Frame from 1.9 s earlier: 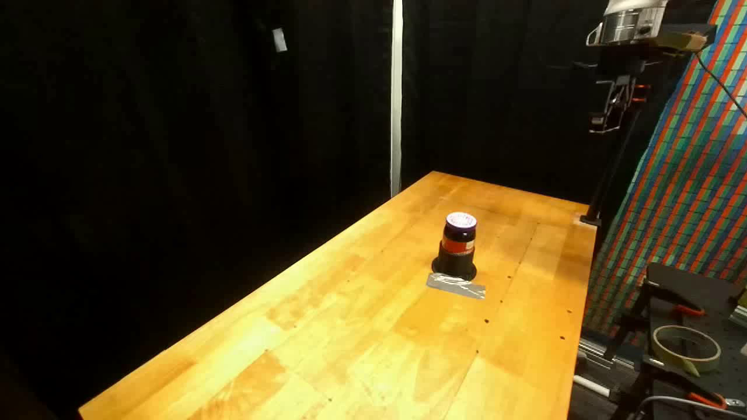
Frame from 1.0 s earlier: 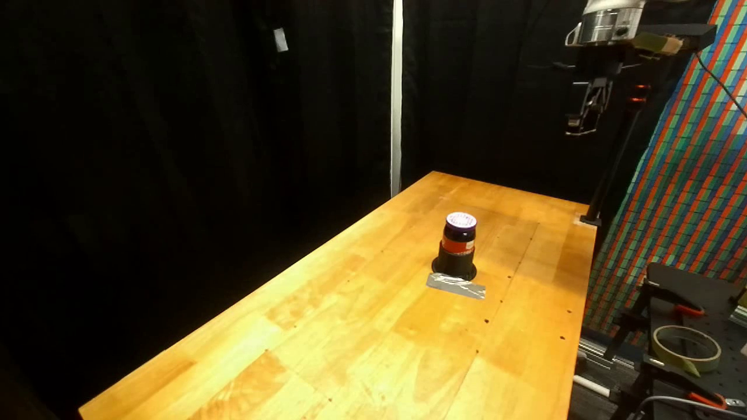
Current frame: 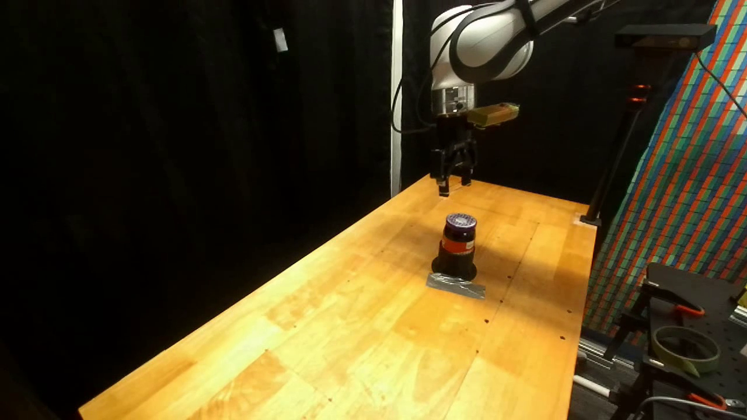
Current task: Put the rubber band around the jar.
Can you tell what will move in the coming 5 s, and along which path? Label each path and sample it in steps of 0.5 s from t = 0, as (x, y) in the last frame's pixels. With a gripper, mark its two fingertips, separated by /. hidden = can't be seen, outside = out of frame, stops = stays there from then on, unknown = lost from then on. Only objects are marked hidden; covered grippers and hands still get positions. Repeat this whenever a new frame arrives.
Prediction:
thin rubber band: (455, 189) (457, 209) (459, 216) (457, 220) (452, 225) (450, 225) (443, 224) (442, 224) (450, 221) (463, 220) (465, 223)
gripper: (466, 185)/(446, 196) (469, 206)/(448, 216) (470, 213)/(450, 223) (469, 218)/(450, 229) (463, 221)/(445, 234) (459, 220)/(442, 234) (452, 218)/(434, 232) (451, 219)/(433, 232) (457, 217)/(439, 230) (479, 214)/(461, 226) (476, 220)/(457, 231)

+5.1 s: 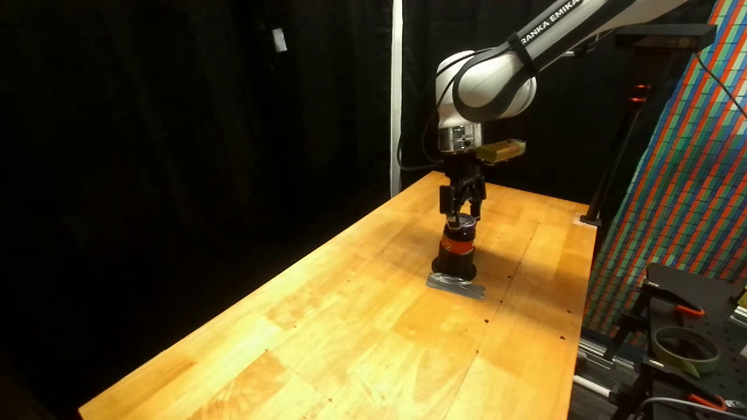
thin rubber band: (465, 223) (466, 227) (468, 230) (466, 233) (463, 235) (461, 238) (458, 237) stops
gripper: (476, 220)/(457, 231) (479, 223)/(460, 235) (489, 227)/(470, 239) (484, 227)/(464, 239) (474, 222)/(455, 234) (470, 232)/(453, 247) (460, 229)/(445, 247) (461, 226)/(445, 243) (474, 220)/(457, 237) (486, 225)/(474, 235) (483, 227)/(481, 228)

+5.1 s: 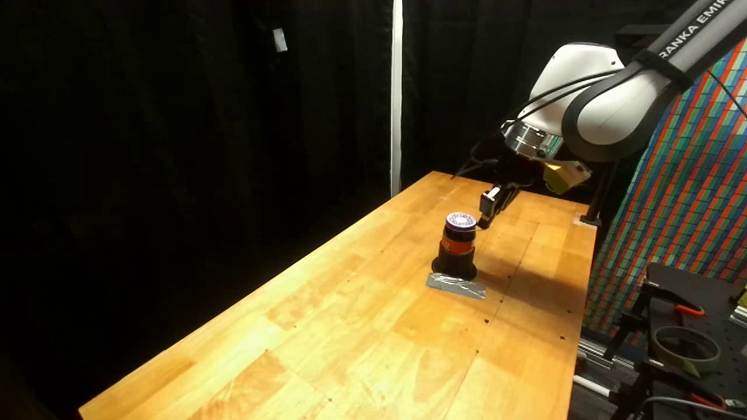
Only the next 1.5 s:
gripper: (483, 226)/(481, 228) (480, 219)/(477, 220) (490, 191)/(488, 191) (517, 200)/(508, 205)

